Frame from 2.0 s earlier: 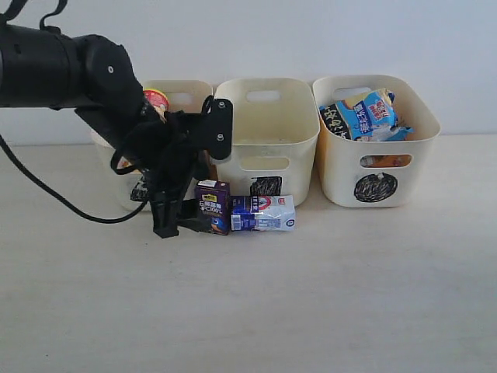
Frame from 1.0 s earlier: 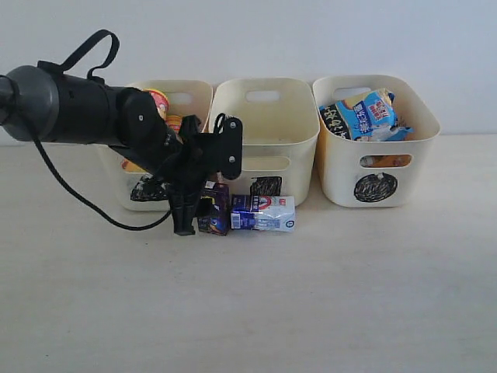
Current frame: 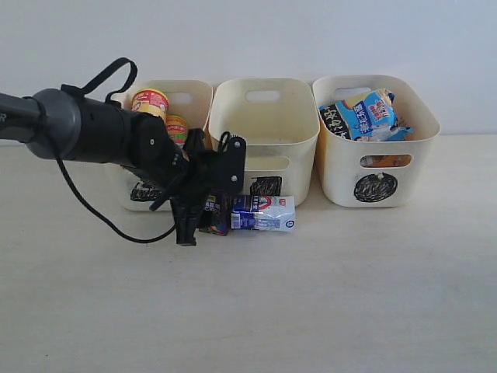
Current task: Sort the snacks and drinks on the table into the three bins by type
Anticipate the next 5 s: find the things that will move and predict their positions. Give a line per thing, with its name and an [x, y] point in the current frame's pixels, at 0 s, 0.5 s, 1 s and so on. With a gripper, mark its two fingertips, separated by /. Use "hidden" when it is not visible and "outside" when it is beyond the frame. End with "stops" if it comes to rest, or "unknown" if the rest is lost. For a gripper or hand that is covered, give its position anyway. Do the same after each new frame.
dark purple juice carton: [213, 207] [213, 204] [195, 183] [218, 145] [242, 107] [260, 93] [274, 148] [271, 147] [264, 149] stops
robot's left gripper: [217, 184]/[215, 224] [215, 205]/[214, 224] [197, 182]/[197, 202] [222, 71]/[232, 91] [255, 66]/[267, 81] [258, 70]/[270, 85] [257, 77]/[278, 103] [212, 94]/[225, 110] [244, 187]/[251, 222] [257, 199]/[262, 252] [256, 197]/[263, 250]

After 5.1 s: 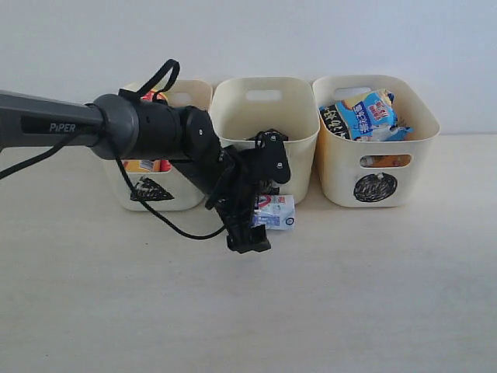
blue and white milk carton: [262, 212] [266, 215] [272, 225] [274, 229] [274, 226] [275, 220] [289, 92] [273, 76] [269, 110] [265, 143] [262, 170]
robot's left gripper: [256, 195]/[265, 247] [255, 206]/[262, 251] [263, 220]/[273, 265] [247, 208]/[281, 245] [258, 223]/[276, 243] [265, 218]/[281, 240] [273, 91]/[295, 112] [255, 78]/[277, 96] [234, 70]/[278, 102] [200, 104]/[203, 106] [170, 131]/[172, 133]

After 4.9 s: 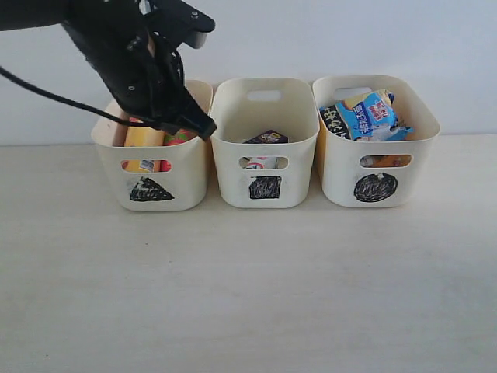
robot's left gripper: [173, 128]/[176, 129] [128, 135]/[131, 137] [69, 139]/[73, 141] [23, 140]/[26, 141] outside outside outside outside stops

